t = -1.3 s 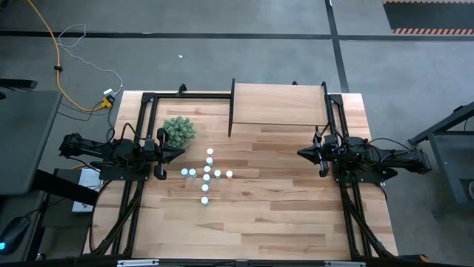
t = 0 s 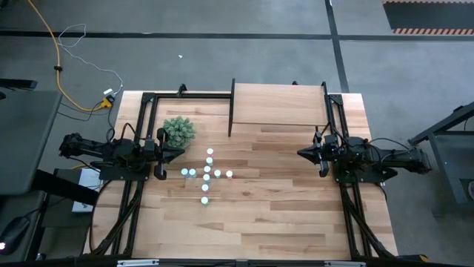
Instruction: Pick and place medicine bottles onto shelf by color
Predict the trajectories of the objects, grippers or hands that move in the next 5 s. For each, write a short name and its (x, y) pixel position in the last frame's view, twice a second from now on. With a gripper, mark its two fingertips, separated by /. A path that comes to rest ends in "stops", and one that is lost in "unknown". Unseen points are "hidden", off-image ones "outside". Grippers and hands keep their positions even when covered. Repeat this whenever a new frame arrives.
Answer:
robot's left gripper: (185, 152)/(185, 152) (185, 152)/(185, 152) (185, 152)/(185, 152) (185, 152)/(185, 152) (185, 152)/(185, 152) (184, 151)/(184, 151) (184, 149)/(184, 150) (185, 145)/(184, 157) (189, 152)/(191, 165) (189, 160)/(190, 174) (185, 163)/(185, 177)
robot's right gripper: (297, 152)/(297, 152) (297, 152)/(297, 152) (297, 152)/(297, 152) (297, 152)/(297, 152) (301, 143)/(301, 143) (300, 129)/(301, 128) (281, 140)/(283, 132) (277, 152)/(277, 143) stops

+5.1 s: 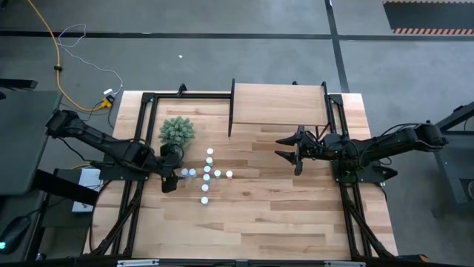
blue bottle with white cap: (185, 173) (185, 173) (185, 173) (185, 173) (186, 173) (187, 173) (187, 173) (187, 173) (193, 162) (204, 144) (216, 126)
robot's left gripper: (183, 164)/(184, 178) (184, 165)/(185, 178) (188, 166)/(188, 180) (186, 166)/(186, 179) (186, 168)/(186, 176) (186, 169)/(186, 175) (186, 169)/(186, 174) (186, 169)/(186, 174) (188, 168)/(188, 174) (192, 156)/(193, 162) (213, 125)/(214, 131)

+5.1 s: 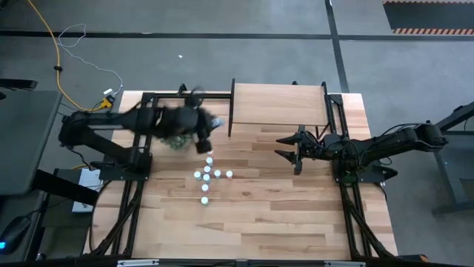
blue bottle with white cap: (218, 122) hidden hidden hidden hidden hidden hidden hidden (240, 88) stops
robot's left gripper: (219, 116)/(221, 123) (243, 90)/(245, 95) (242, 88)/(244, 93) (239, 85)/(241, 89) (238, 83)/(241, 90) (237, 82)/(242, 91) (235, 76)/(241, 86) (247, 123)/(247, 135) (226, 150)/(225, 162) (232, 163)/(230, 174) (229, 165)/(230, 177)

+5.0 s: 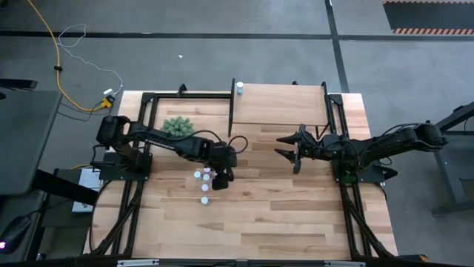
robot's left gripper: (229, 165)/(230, 177) (230, 170)/(230, 182) (231, 170)/(231, 181) (231, 170)/(231, 177) (231, 171)/(230, 176) (245, 124)/(246, 131) (239, 94)/(241, 99) (240, 93)/(242, 98) (238, 93)/(240, 98) (241, 97)/(243, 102) (239, 96)/(242, 102)

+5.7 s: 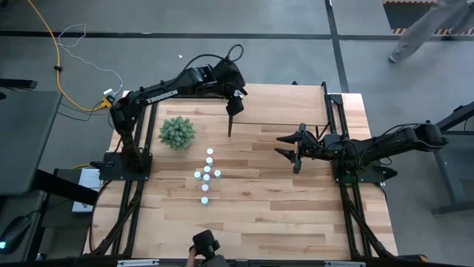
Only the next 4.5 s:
robot's left gripper: (237, 88)/(241, 98) (239, 104)/(241, 115) (212, 143)/(212, 154) (198, 136)/(197, 148) stops
robot's right gripper: (275, 148)/(276, 139) (275, 148)/(276, 140) (275, 148)/(276, 139) (248, 167)/(249, 158) (223, 177)/(224, 169) (216, 176)/(218, 168) stops

